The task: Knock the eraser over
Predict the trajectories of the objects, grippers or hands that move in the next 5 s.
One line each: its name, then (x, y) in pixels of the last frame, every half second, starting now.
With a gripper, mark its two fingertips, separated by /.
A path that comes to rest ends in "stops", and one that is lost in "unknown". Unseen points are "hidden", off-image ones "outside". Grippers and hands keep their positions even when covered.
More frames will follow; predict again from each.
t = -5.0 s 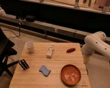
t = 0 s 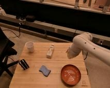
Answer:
robot's right gripper: (68, 58)/(67, 57) (69, 58)/(69, 57) (64, 58)/(63, 58) (61, 59)/(61, 58) (56, 60)/(55, 59) (52, 60)/(51, 60) (49, 61)/(48, 60) (45, 61)/(45, 61) (43, 61)/(43, 61) (42, 62)/(41, 61) (40, 62)/(40, 62)

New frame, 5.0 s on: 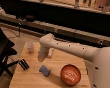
robot's right gripper: (40, 62)/(40, 62) (39, 63)/(39, 62) (38, 63)/(38, 62) (37, 63)/(37, 63) (37, 63)/(36, 63) (36, 63)/(35, 63) (35, 64)/(35, 63) (35, 64)/(34, 63) (34, 64)/(33, 63) (34, 64)/(33, 64) (33, 64)/(32, 64)

